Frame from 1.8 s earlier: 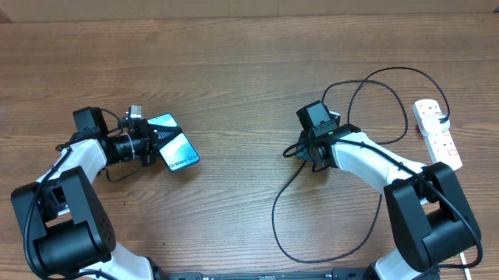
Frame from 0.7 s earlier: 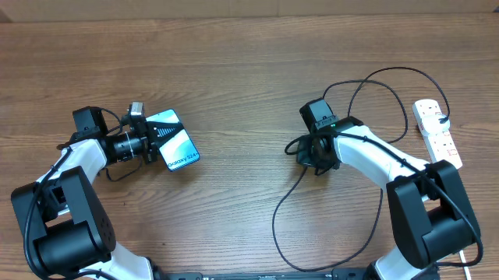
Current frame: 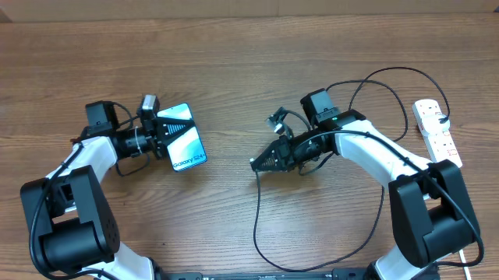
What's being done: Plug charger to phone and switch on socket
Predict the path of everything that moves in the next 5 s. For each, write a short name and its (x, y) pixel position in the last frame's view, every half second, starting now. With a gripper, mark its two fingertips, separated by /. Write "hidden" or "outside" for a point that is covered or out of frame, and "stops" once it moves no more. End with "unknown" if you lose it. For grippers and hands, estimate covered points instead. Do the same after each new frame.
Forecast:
Galaxy S24+ phone: (182, 137) (184, 135) (193, 137) (193, 133) (193, 131) (194, 129) stops
black charger cable plug: (253, 164) (238, 169) (216, 175) (212, 171) (209, 166) (208, 164) stops
robot's left gripper: (193, 125)/(193, 125) (195, 124)/(195, 123) (205, 126)/(205, 126) (205, 122)/(205, 122) (204, 120)/(204, 120) (204, 118)/(204, 118) (207, 116)/(207, 116) stops
robot's right gripper: (254, 169)/(254, 169) (239, 173)/(239, 173) (218, 179)/(218, 179) (214, 173)/(214, 173) (211, 171)/(211, 171) (210, 167)/(210, 167) (209, 165)/(209, 165) (209, 166)/(209, 166) (209, 168)/(209, 168) (208, 167)/(208, 167) (207, 164)/(207, 164)

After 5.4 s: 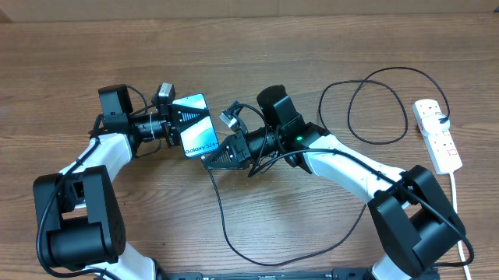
Galaxy S24+ phone: (196, 126) (195, 126) (195, 126) (195, 125) (194, 124) (193, 123) (191, 122) (193, 122) (196, 130) (196, 147) (197, 153)
black charger cable plug: (204, 161) (204, 160) (205, 159) (205, 159) (205, 158) (205, 156) (204, 155) (209, 155) (236, 158) (295, 153) (319, 158)
robot's left gripper: (207, 115)/(207, 115) (207, 115)/(207, 115) (207, 115)/(207, 115) (207, 115)/(207, 115) (207, 113)/(206, 113) (205, 112)/(205, 112) (204, 111)/(204, 111) (203, 110)/(203, 110) (198, 121)/(198, 120) (200, 142)/(200, 142) (197, 146)/(197, 146)
robot's right gripper: (207, 165)/(207, 165) (207, 163)/(207, 163) (208, 162)/(208, 162) (208, 162)/(208, 162) (208, 159)/(208, 159) (207, 156)/(207, 156) (207, 153)/(207, 153) (211, 152)/(211, 152) (236, 158)/(236, 158) (304, 156)/(304, 156) (320, 158)/(320, 158)

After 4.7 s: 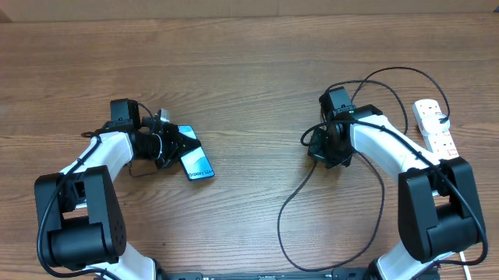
Galaxy S24+ phone: (196, 152) (198, 154) (200, 154) (202, 154) (202, 154) (202, 154) (204, 149) (207, 144) (201, 138) (185, 127) (184, 126)
black charger cable plug: (317, 155) (320, 159) (320, 162) (320, 164) (320, 163) (320, 163) (320, 163) (319, 163) (292, 145) (263, 150) (230, 167)
robot's left gripper: (197, 146)/(197, 146) (202, 147)/(202, 147) (204, 147)/(205, 147) (204, 147)/(205, 147) (204, 147)/(205, 147) (205, 146)/(205, 146) (211, 141)/(211, 141) (217, 134)/(217, 134) (214, 127)/(214, 127) (197, 113)/(197, 113) (196, 112)/(196, 112)
robot's right gripper: (319, 158)/(319, 158) (320, 160)/(323, 160) (318, 164)/(329, 167) (320, 166)/(324, 168) (320, 166)/(320, 166) (320, 165)/(320, 165) (320, 165)/(320, 165) (317, 166)/(317, 166) (291, 152)/(291, 152) (263, 159)/(263, 159) (232, 176)/(232, 176)

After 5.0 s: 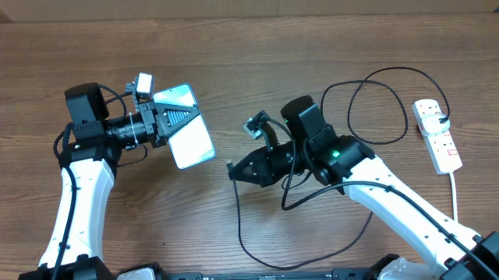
Galaxy S24+ phone: (184, 126) (184, 126) (183, 122) (188, 117) (193, 113) stops
black charger cable plug: (230, 167) (224, 171) (219, 173) (213, 170) (207, 166) stops
robot's left gripper: (196, 112)/(196, 112) (196, 112)/(196, 112) (195, 107)/(195, 107) (197, 104)/(197, 104) (205, 99)/(205, 99) (205, 100)/(205, 100) (209, 102)/(209, 102) stops
robot's right gripper: (232, 176)/(232, 176) (227, 180)/(227, 180) (222, 183)/(222, 183) (211, 178)/(211, 178) (210, 177)/(210, 177) stops

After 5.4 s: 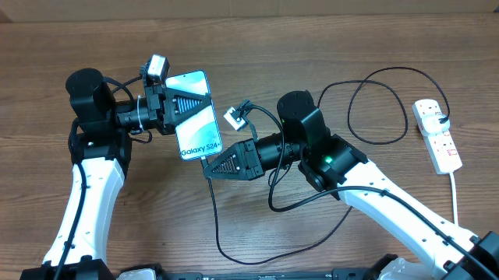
Galaxy S24+ phone: (193, 115) (193, 115) (193, 113) (192, 111) (199, 118) (210, 125) (225, 132) stops
black charger cable plug: (204, 163) (203, 162) (205, 160) (205, 158) (208, 166) (214, 175) (226, 183) (229, 184) stops
robot's left gripper: (209, 103)/(209, 102) (209, 102)/(209, 102) (208, 102)/(208, 102) (207, 99)/(207, 99) (219, 109)/(219, 109) (228, 115)/(228, 115) (243, 121)/(243, 121) (247, 122)/(247, 122) (247, 122)/(247, 121) stops
robot's right gripper: (208, 171)/(208, 171) (207, 170)/(207, 170) (207, 167)/(207, 167) (213, 155)/(213, 155) (220, 148)/(226, 145) (223, 144)/(226, 142) (221, 146)/(223, 144) stops

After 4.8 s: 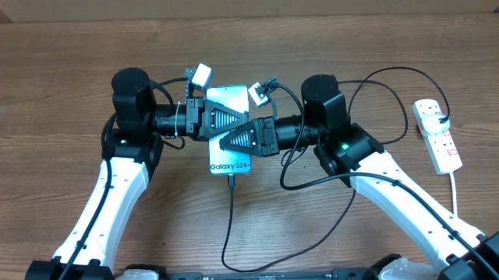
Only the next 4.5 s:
Galaxy S24+ phone: (228, 130) (229, 131) (247, 130) (262, 134) (257, 144) (253, 149) (254, 149) (253, 145) stops
black charger cable plug: (231, 180) (232, 182) (247, 175) (256, 172) (253, 179) (250, 184) (250, 184) (248, 180) (246, 178) (241, 176)
robot's left gripper: (246, 119)/(246, 119) (246, 119)/(246, 115) (214, 104)/(214, 95) (190, 111)/(201, 96) (163, 129)/(184, 107) stops
robot's right gripper: (223, 146)/(223, 145) (223, 146)/(223, 146) (245, 141)/(245, 141) (259, 143)/(259, 143) (254, 154)/(254, 154) (251, 159)/(251, 159) (253, 159)/(254, 159) (250, 154)/(251, 154) (251, 153)/(259, 155) (247, 152)/(261, 154)

